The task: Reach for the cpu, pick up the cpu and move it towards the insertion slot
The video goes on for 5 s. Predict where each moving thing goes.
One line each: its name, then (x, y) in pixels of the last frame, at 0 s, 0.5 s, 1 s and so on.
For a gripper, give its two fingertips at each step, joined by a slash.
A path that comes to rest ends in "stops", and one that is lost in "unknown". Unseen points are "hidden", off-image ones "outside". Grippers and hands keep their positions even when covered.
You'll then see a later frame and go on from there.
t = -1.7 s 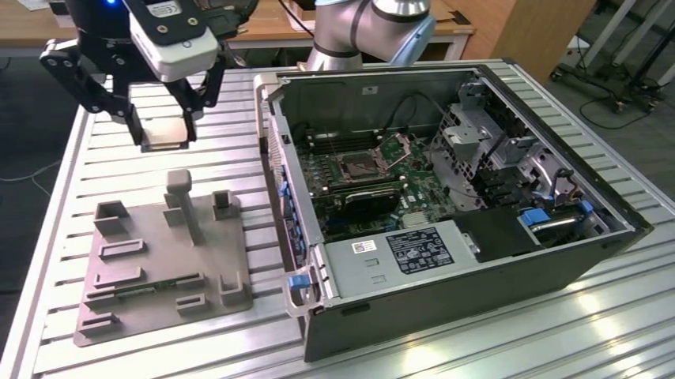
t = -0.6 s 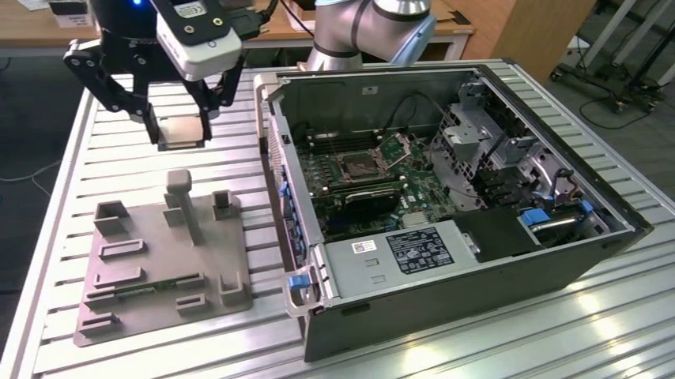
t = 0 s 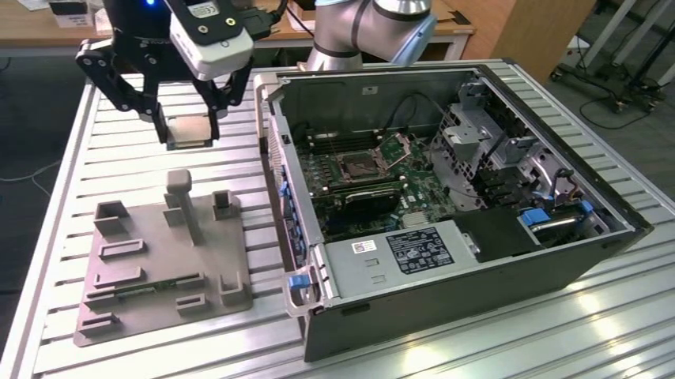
square silver CPU chip: (189, 132) (196, 131) (202, 130) (208, 130) (216, 129) (224, 128) (231, 127) (239, 127) (246, 127) (253, 126) (260, 125)
gripper: (248, 185)/(208, 189) (254, 184)/(214, 188) (259, 183)/(219, 188) (265, 182)/(226, 187) (271, 182)/(233, 186) (278, 181)/(240, 185) (285, 180)/(247, 184) (291, 179)/(254, 183) (298, 178)/(260, 182) (304, 177)/(268, 181) (311, 176)/(275, 180)

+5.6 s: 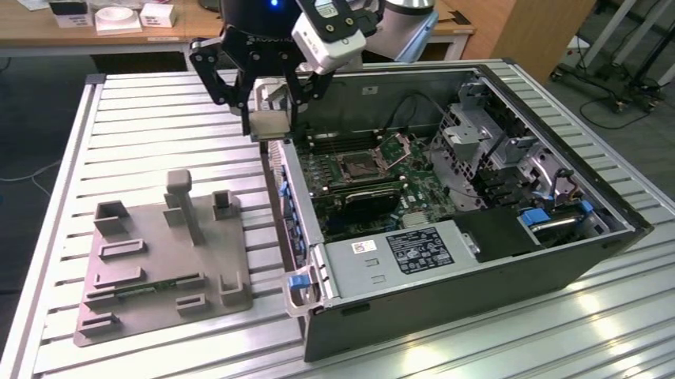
square silver CPU chip: (269, 124) (271, 124) (273, 124) (275, 124) (280, 124) (286, 123) (292, 122) (298, 122) (305, 121) (313, 121) (324, 120)
gripper: (318, 175)/(282, 180) (318, 175)/(282, 179) (319, 175)/(283, 179) (323, 175)/(287, 179) (327, 174)/(292, 178) (333, 174)/(297, 178) (338, 173)/(303, 177) (343, 172)/(309, 176) (349, 172)/(315, 176) (354, 171)/(320, 175) (365, 170)/(332, 174)

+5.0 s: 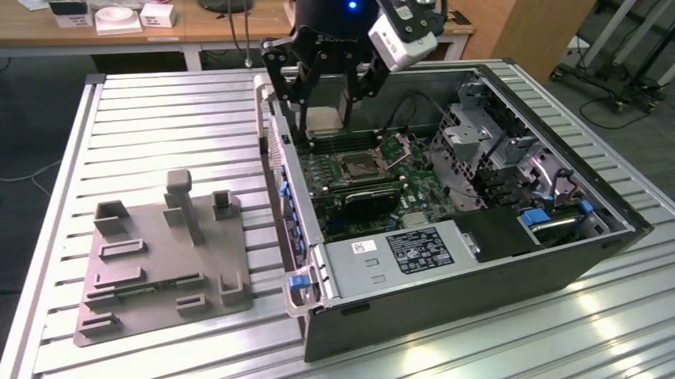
square silver CPU chip: (324, 120) (333, 119) (342, 119) (347, 119) (353, 118) (358, 118) (363, 118) (364, 117) (367, 117) (371, 117) (374, 117)
gripper: (365, 170)/(332, 174) (374, 169)/(341, 173) (381, 168)/(349, 172) (388, 167)/(356, 171) (395, 167)/(363, 170) (399, 166)/(367, 170) (400, 166)/(369, 170) (400, 166)/(369, 169) (402, 166)/(371, 169) (406, 164)/(375, 168) (413, 162)/(383, 165)

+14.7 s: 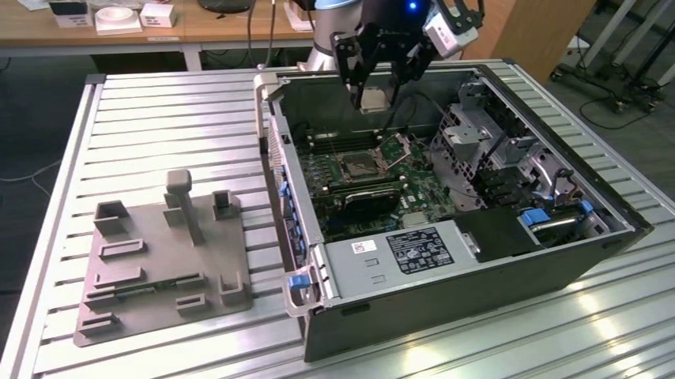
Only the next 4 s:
gripper: (406, 142)/(378, 145) (404, 135)/(377, 138) (403, 134)/(377, 136) (402, 135)/(376, 137) (398, 130)/(373, 132) stops

